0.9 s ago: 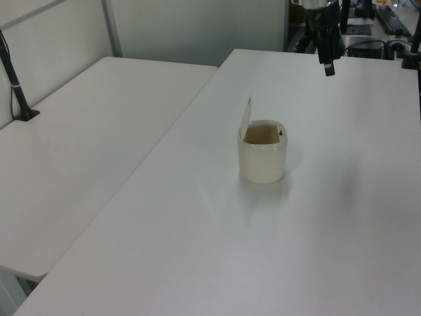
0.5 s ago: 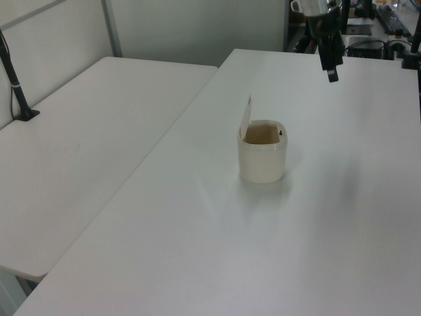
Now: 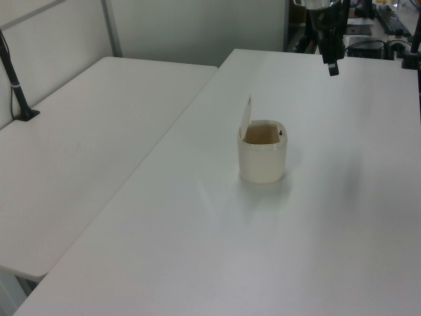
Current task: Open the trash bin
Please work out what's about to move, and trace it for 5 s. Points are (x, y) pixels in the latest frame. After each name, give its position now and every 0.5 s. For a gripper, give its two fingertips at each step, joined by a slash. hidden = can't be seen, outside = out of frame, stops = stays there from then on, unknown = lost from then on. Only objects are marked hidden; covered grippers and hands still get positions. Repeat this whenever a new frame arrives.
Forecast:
gripper: (340, 60)/(335, 75) (338, 57)/(332, 72) (329, 55)/(323, 70) (323, 52)/(316, 67) (318, 45)/(310, 58) (294, 48)/(293, 50) (262, 57)/(262, 58) (239, 73)/(239, 73) (236, 73)/(236, 73) (231, 71)/(231, 71) (227, 84)/(227, 84)

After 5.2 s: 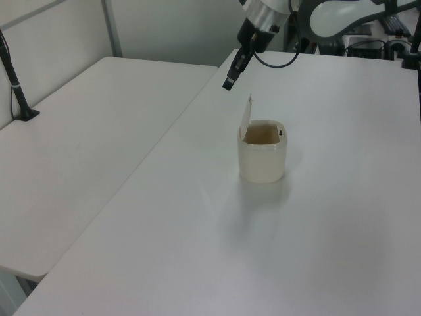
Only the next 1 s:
gripper: (226, 88)/(226, 88) (241, 92)/(241, 92) (295, 64)/(294, 65)

